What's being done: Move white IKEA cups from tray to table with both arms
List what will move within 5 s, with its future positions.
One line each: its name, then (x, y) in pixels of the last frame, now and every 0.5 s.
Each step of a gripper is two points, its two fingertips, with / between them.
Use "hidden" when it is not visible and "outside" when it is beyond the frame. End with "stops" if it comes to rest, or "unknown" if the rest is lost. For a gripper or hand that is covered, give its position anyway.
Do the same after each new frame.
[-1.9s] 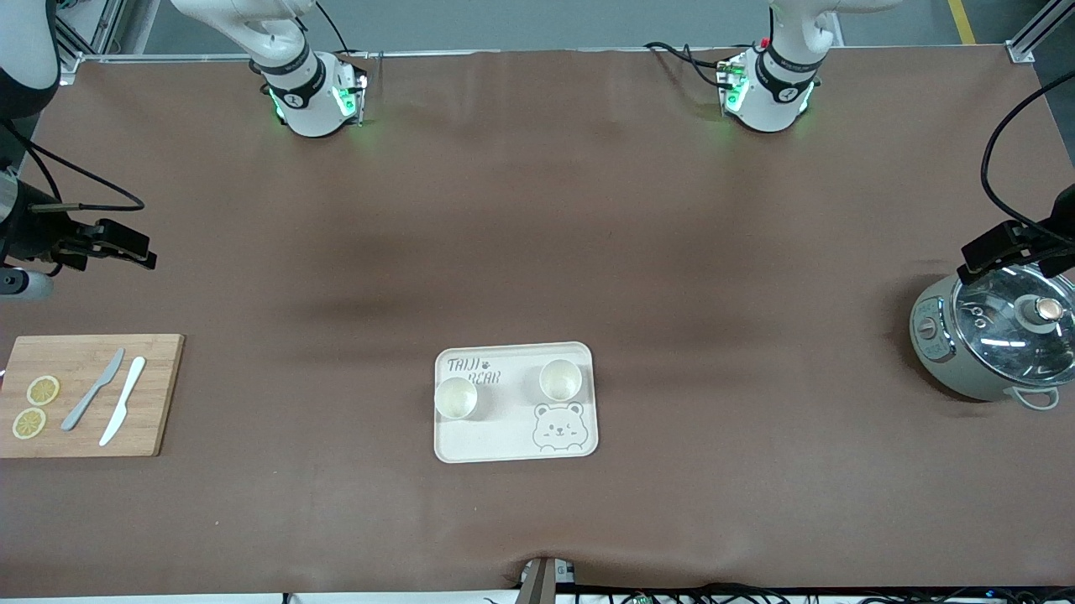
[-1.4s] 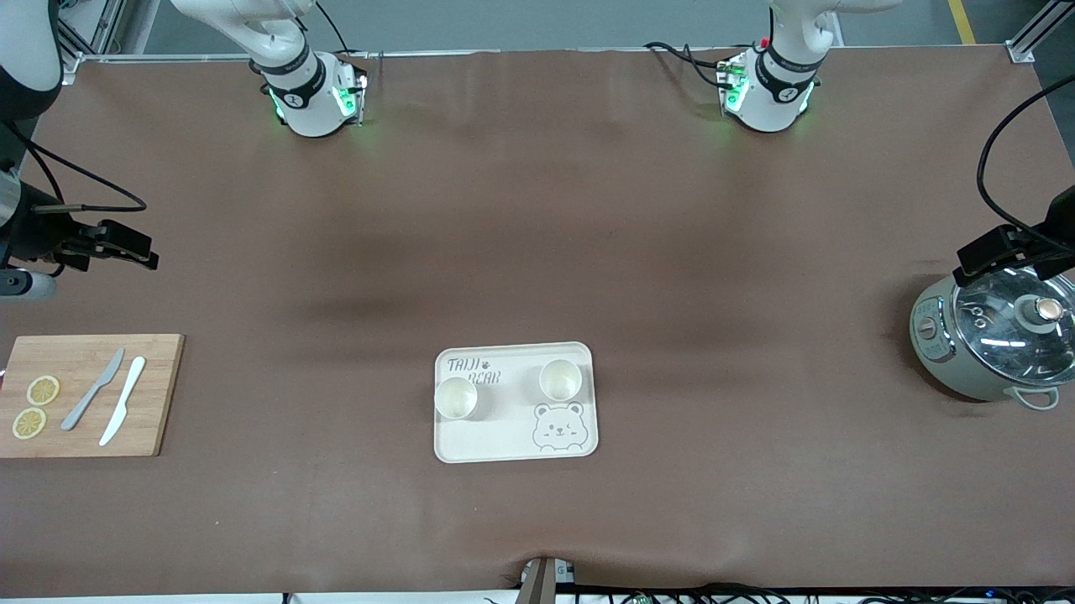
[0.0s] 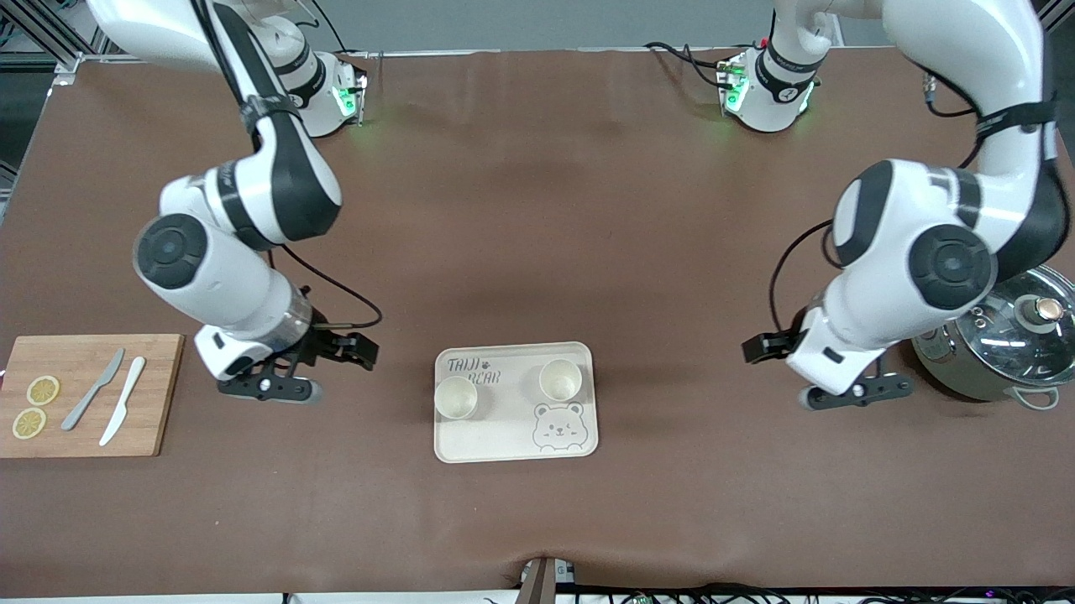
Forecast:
white cup: (457, 398) (457, 398) (457, 398) (457, 398) (457, 398) (454, 398) (451, 399) (421, 397) (383, 393) (324, 389) (264, 393)
white cup: (561, 379) (561, 379) (561, 379) (561, 379) (561, 379) (561, 386) (561, 393) (599, 401) (649, 409) (702, 414) (758, 416)
robot's left gripper: (753, 358)/(810, 349) (664, 393)/(714, 376) (606, 404)/(651, 386) (569, 401)/(611, 385) (557, 395)/(598, 380) (558, 393)/(590, 381) (572, 390)/(574, 390) (583, 404)/(585, 403) (638, 410)/(640, 410) (724, 410)/(725, 410) (774, 414)/(776, 413)
robot's right gripper: (318, 360)/(371, 364) (368, 379)/(417, 384) (400, 386)/(447, 389) (409, 394)/(454, 397) (411, 398)/(455, 401) (424, 399)/(450, 401) (434, 401)/(441, 401) (438, 401)/(439, 401) (420, 397)/(422, 397) (299, 392)/(300, 392) (223, 394)/(224, 394)

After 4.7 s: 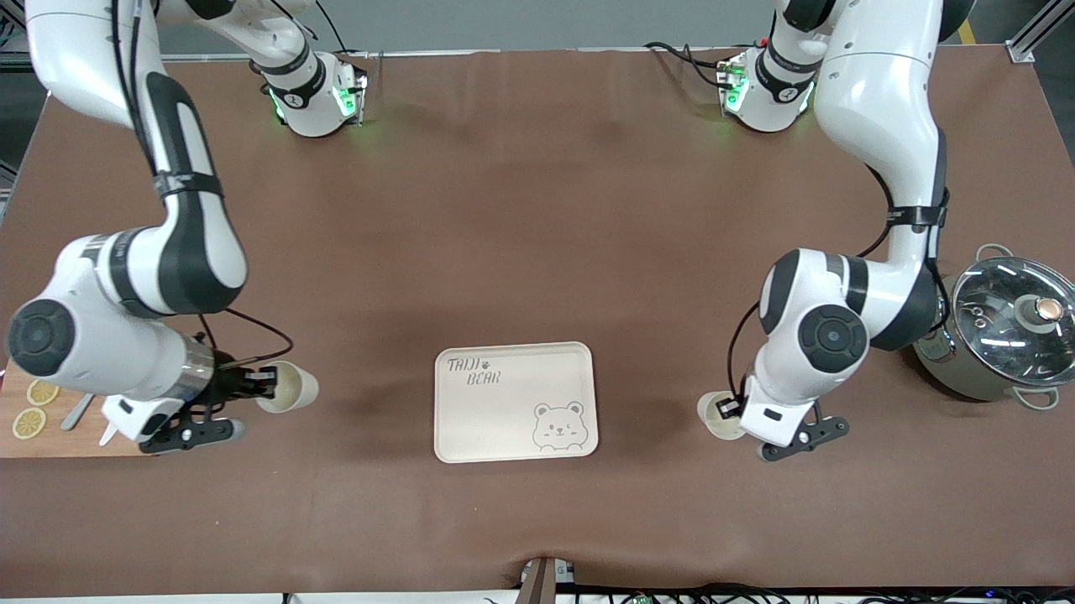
white cup: (287, 388) (251, 396) (222, 404) (237, 409) (247, 413) stops
white cup: (724, 414) (778, 416) (824, 418) (829, 418) (834, 414) stops
robot's left gripper: (742, 410)/(744, 409) (798, 415)/(800, 415) (846, 414)/(847, 413) (851, 415)/(853, 414) (844, 417)/(858, 411) (840, 429)/(882, 411) (870, 430)/(924, 414) (885, 396)/(947, 388) (907, 351)/(975, 346) (906, 314)/(975, 311) (933, 274)/(1005, 271)
robot's right gripper: (266, 393)/(268, 393) (200, 398)/(201, 397) (210, 415)/(212, 414) (227, 420)/(229, 420) (233, 423)/(234, 423) (232, 425)/(239, 422) (208, 436)/(248, 420) (193, 419)/(238, 402) (112, 334)/(168, 320) (69, 279)/(134, 273) (79, 273)/(143, 268)

